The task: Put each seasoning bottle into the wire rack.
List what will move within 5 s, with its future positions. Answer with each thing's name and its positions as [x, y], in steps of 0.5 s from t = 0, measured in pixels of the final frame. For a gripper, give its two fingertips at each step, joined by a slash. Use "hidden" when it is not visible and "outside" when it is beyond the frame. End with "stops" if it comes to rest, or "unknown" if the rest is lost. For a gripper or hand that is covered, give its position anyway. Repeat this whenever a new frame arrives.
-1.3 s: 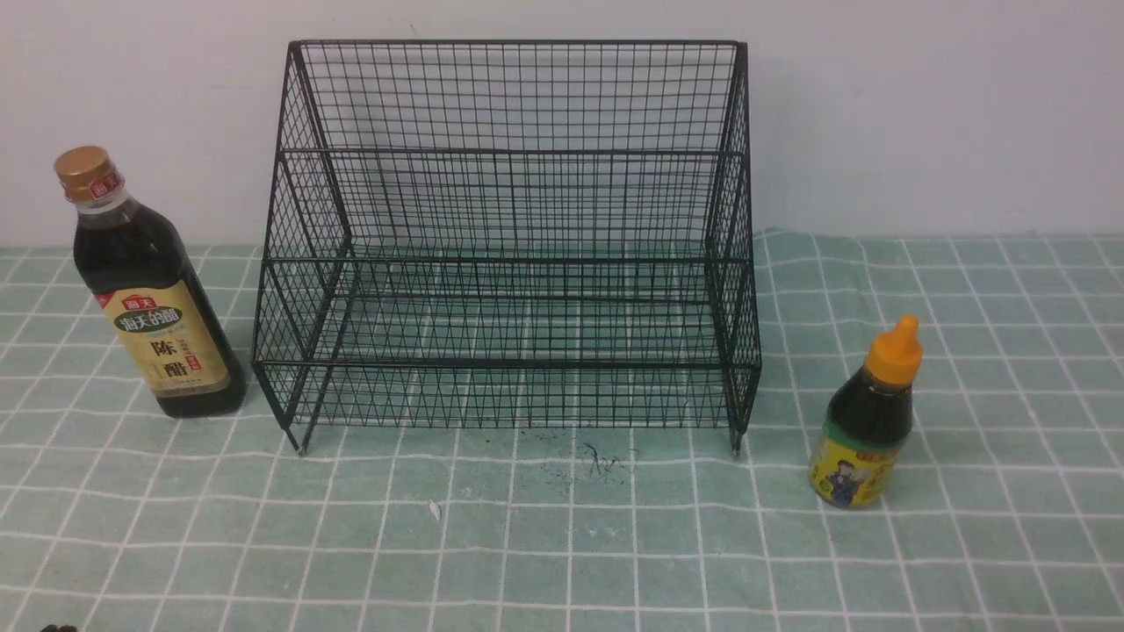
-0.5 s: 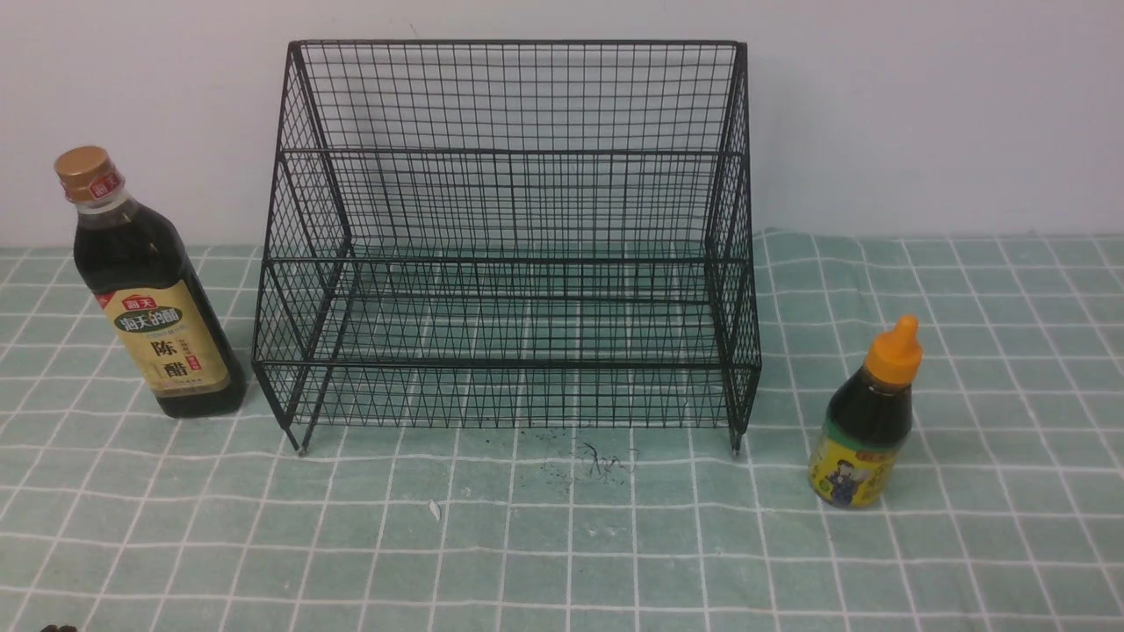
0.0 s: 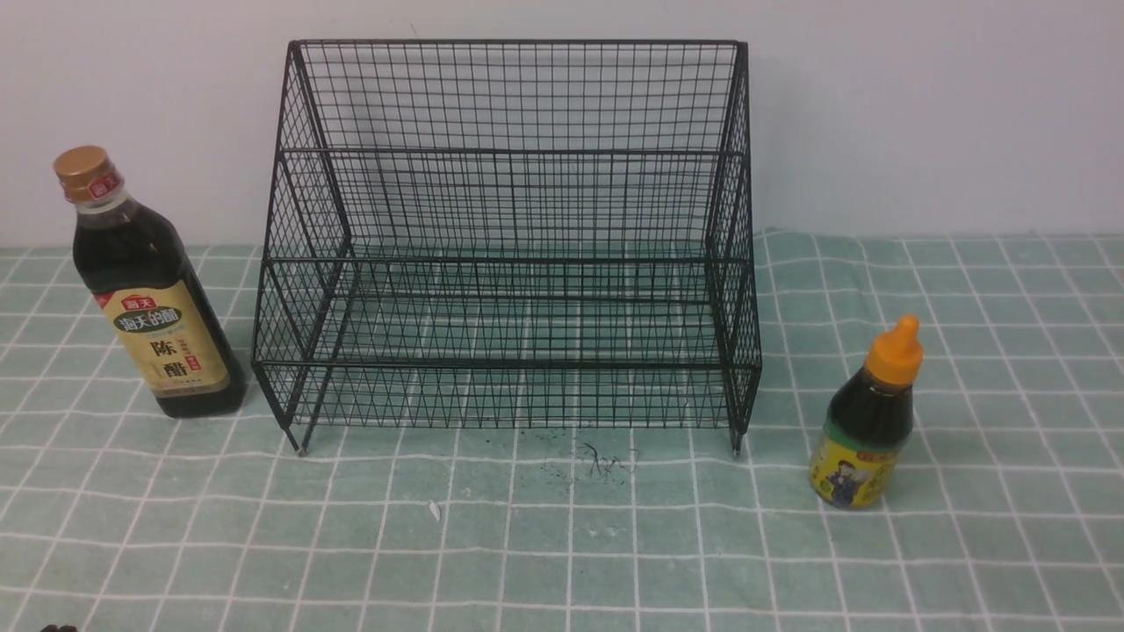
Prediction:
small sauce bottle with orange cap: [866, 421] [866, 421] [866, 421] [866, 421] [861, 400] [697, 230] [674, 277] [652, 325] stops
robot's right gripper: outside outside [1006, 342]/[1040, 339] [858, 374]/[935, 361] [850, 334]/[896, 319] [680, 163]/[725, 143] [629, 260]/[668, 242] [616, 275]/[670, 254] outside outside outside

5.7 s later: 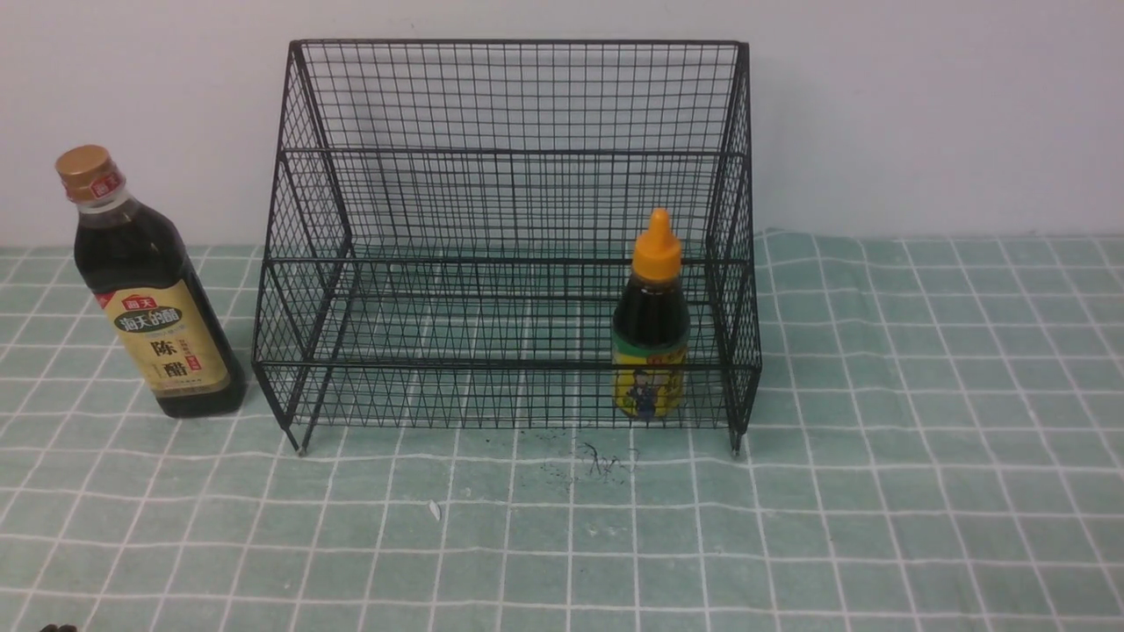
tall dark vinegar bottle: [151, 293] [151, 293] [151, 293] [151, 293] [151, 293] [151, 293] [151, 293] [149, 294] [128, 262] [112, 125] [241, 110]
robot's left gripper: outside outside outside outside outside outside outside/[53, 82] [28, 153]/[127, 146] [73, 177]/[122, 172] outside outside

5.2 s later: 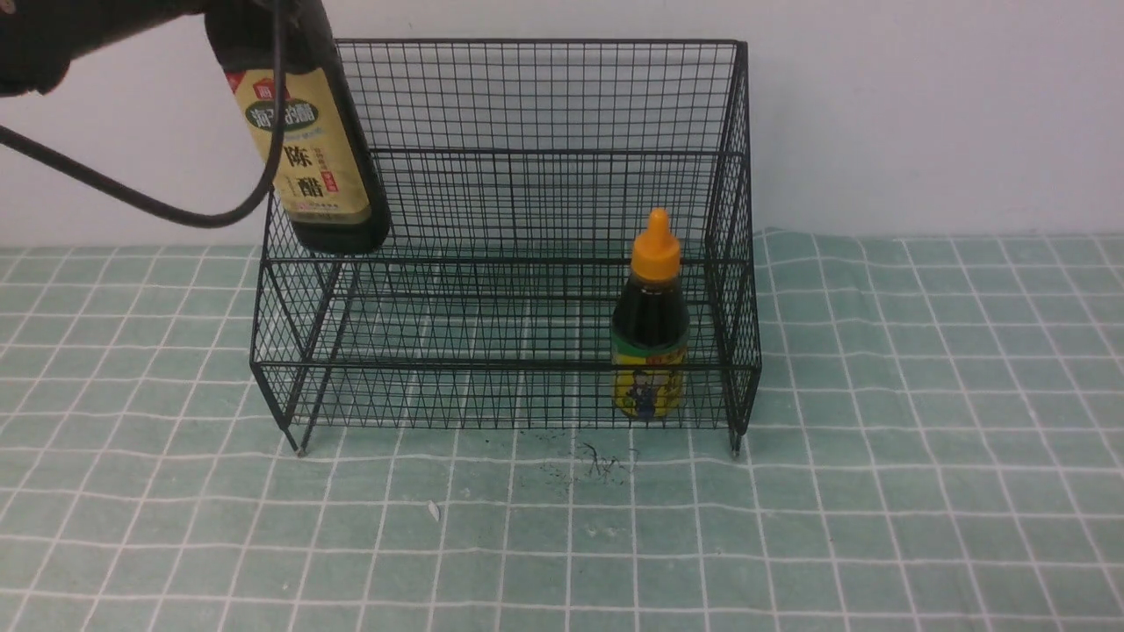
tall dark vinegar bottle: [293, 104] [313, 146] [333, 189] [348, 214] [357, 214] [360, 214] stops
robot's left gripper: outside [300, 36]/[343, 34] [314, 84]/[362, 83] [312, 75]/[370, 74] outside/[371, 2] [303, 153]/[303, 153] [361, 246]/[361, 246] [341, 250]/[341, 250] [331, 233]/[331, 233] [277, 204]/[277, 204] [85, 208]/[85, 208]

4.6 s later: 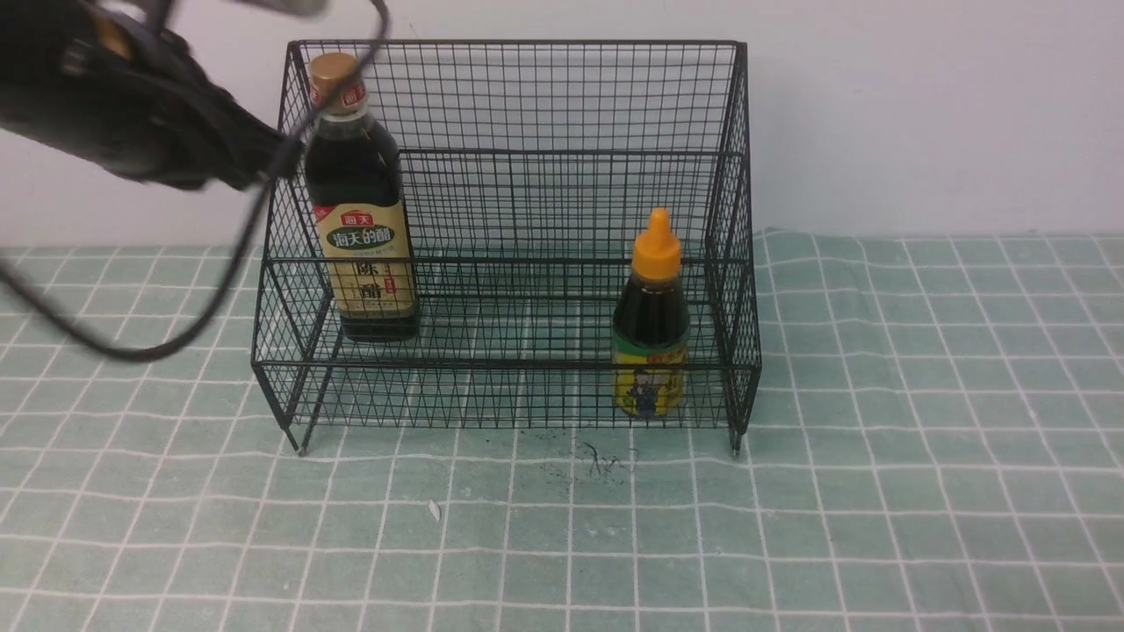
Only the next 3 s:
robot's left gripper: [244, 167]/[244, 167] [48, 277]/[48, 277] outside outside outside stops

